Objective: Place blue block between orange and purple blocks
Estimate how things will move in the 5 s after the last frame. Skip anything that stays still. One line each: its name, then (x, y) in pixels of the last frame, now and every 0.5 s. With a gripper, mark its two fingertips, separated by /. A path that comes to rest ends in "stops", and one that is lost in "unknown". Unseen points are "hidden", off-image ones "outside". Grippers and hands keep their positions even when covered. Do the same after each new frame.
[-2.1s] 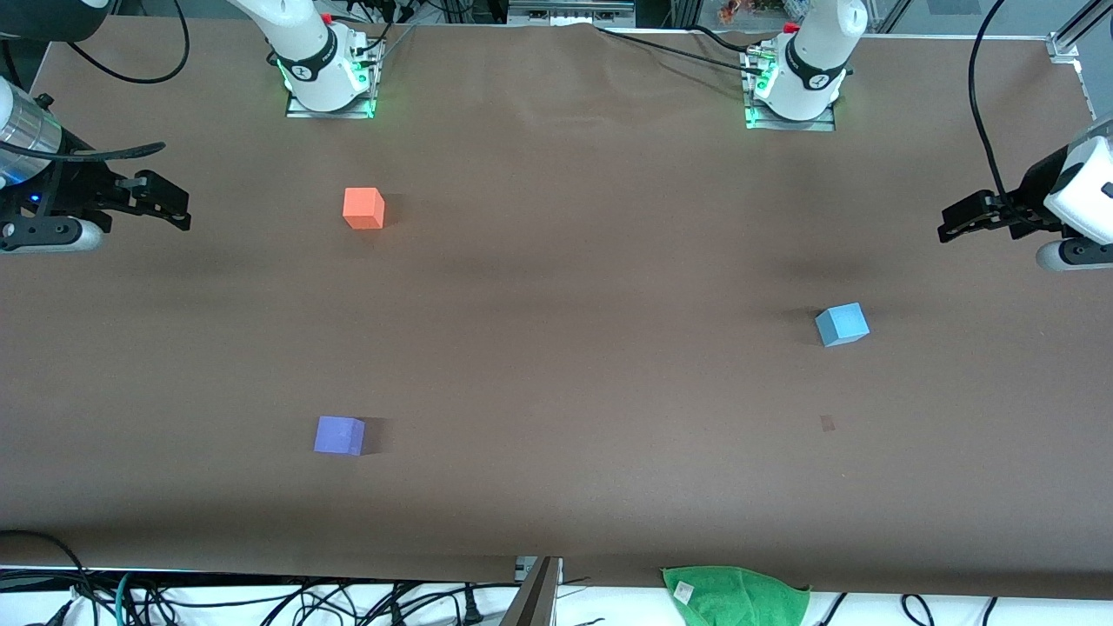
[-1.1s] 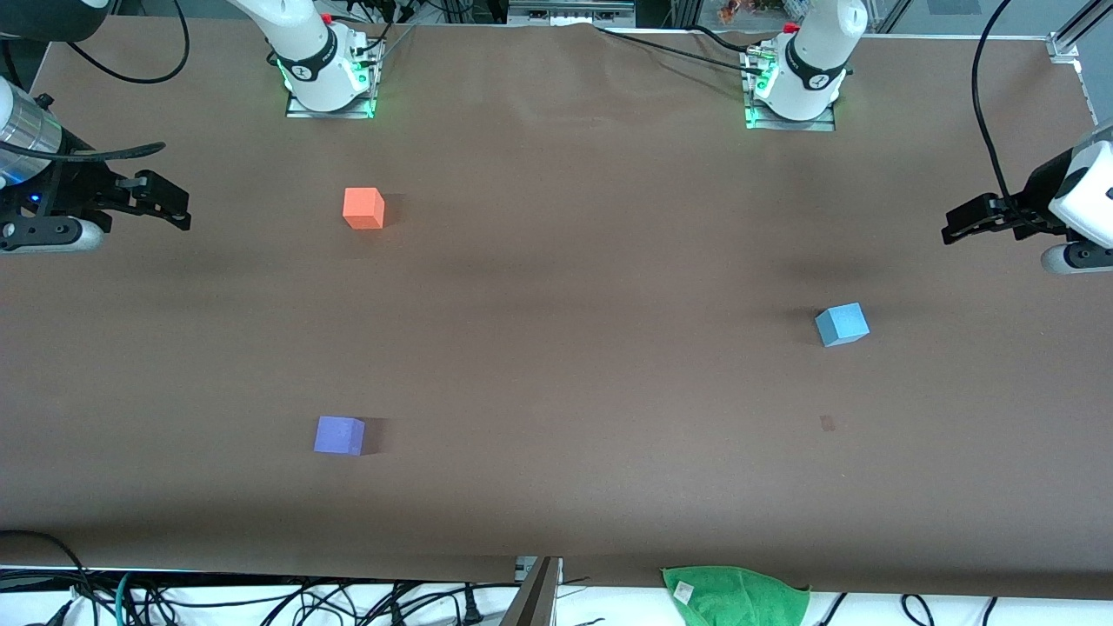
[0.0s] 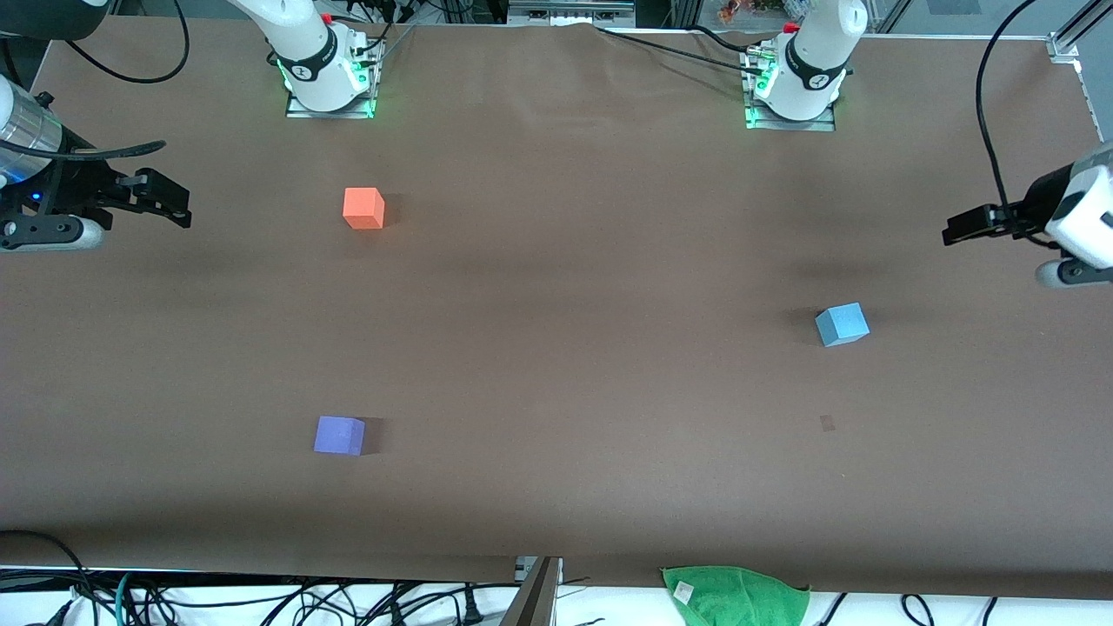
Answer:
light blue block: (842, 323) (842, 323) (842, 323) (842, 323) (842, 323) (814, 323) hidden hidden hidden (567, 292) (567, 292)
robot's left gripper: (946, 238)/(1010, 231) (903, 288)/(959, 282) (867, 327)/(916, 322) (828, 327)/(873, 324) (817, 323)/(858, 320) (801, 317)/(829, 319) (703, 294)/(735, 303) (570, 278)/(599, 283) (548, 289)/(587, 292) (582, 271)/(634, 272) (754, 288)/(816, 282)
robot's right gripper: (113, 223)/(185, 221) (122, 221)/(192, 218) (124, 220)/(193, 218) (124, 220)/(193, 217) (124, 220)/(193, 217) (124, 220)/(193, 217) (125, 220)/(195, 218) (126, 227)/(195, 225) (127, 231)/(196, 228) (146, 243)/(212, 240) (244, 269)/(305, 259)

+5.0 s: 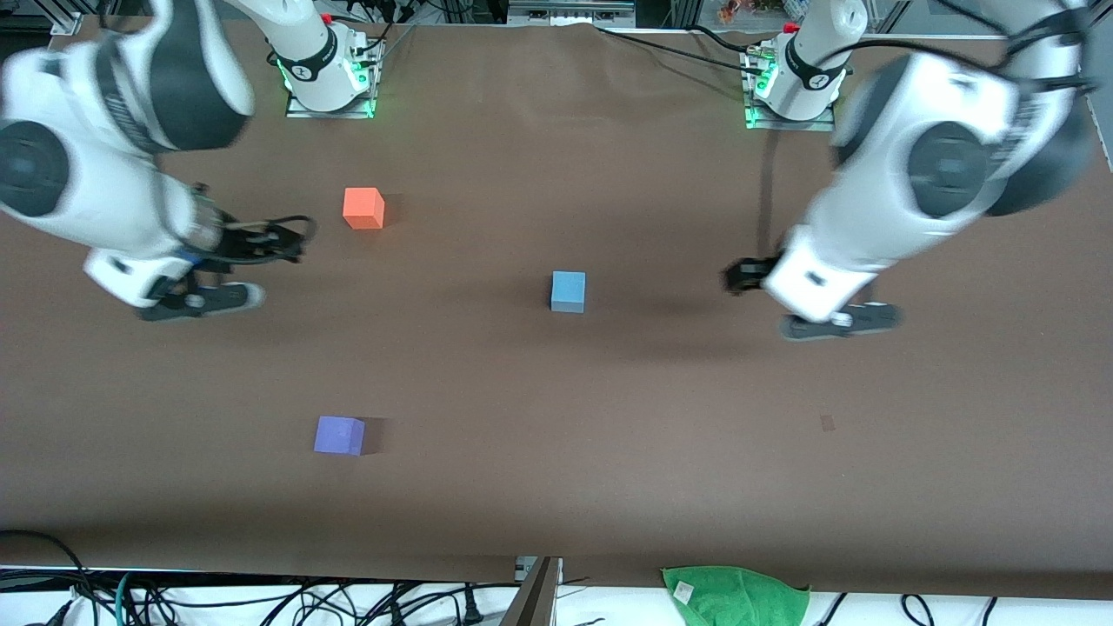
light blue block: (567, 292) (567, 292) (567, 292) (567, 292) (567, 292) (567, 292) (567, 292) (512, 310) (416, 312) (358, 308) (356, 308)
robot's left gripper: (737, 287)/(798, 281) (890, 270)/(955, 274) (918, 254)/(993, 255) (930, 232)/(999, 229) (928, 235)/(998, 232) (961, 223)/(1032, 216) (949, 219)/(1020, 213) stops
robot's right gripper: (231, 266)/(292, 257) (420, 276)/(476, 271) (548, 285)/(593, 295) (561, 279)/(604, 291) (548, 268)/(593, 280) (548, 276)/(591, 286) (549, 289)/(580, 297) (496, 313)/(526, 317) (383, 312)/(414, 310) (336, 303)/(365, 302) (338, 304)/(365, 305)

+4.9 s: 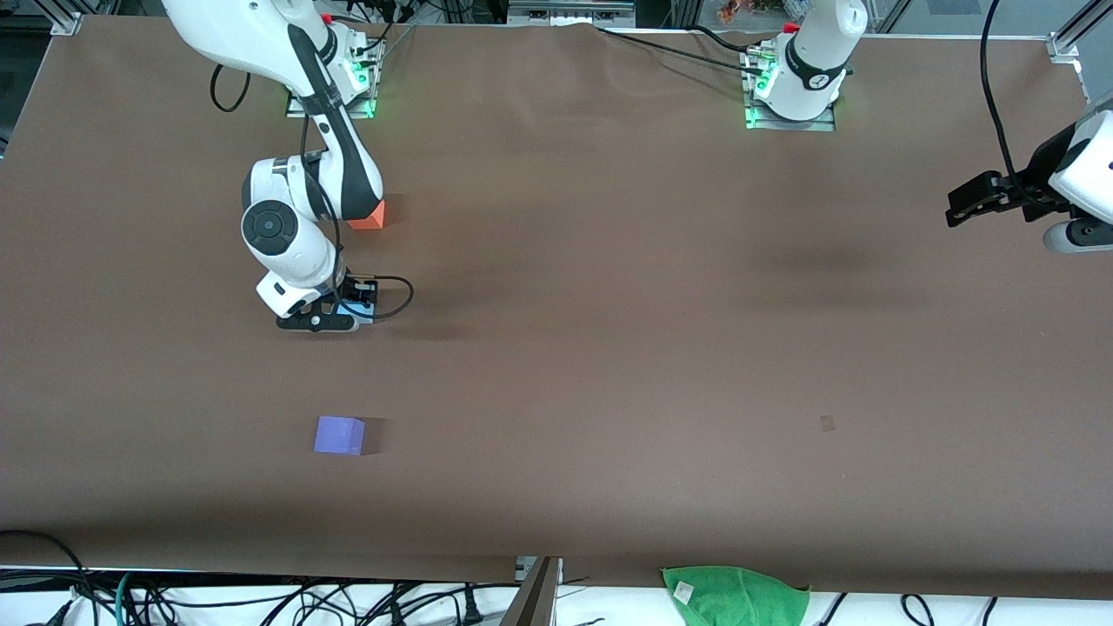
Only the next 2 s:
robot's right gripper: (336, 303)/(364, 304) (335, 307)/(370, 308) (325, 296)/(375, 295) (270, 222)/(329, 217) (198, 217)/(260, 210)

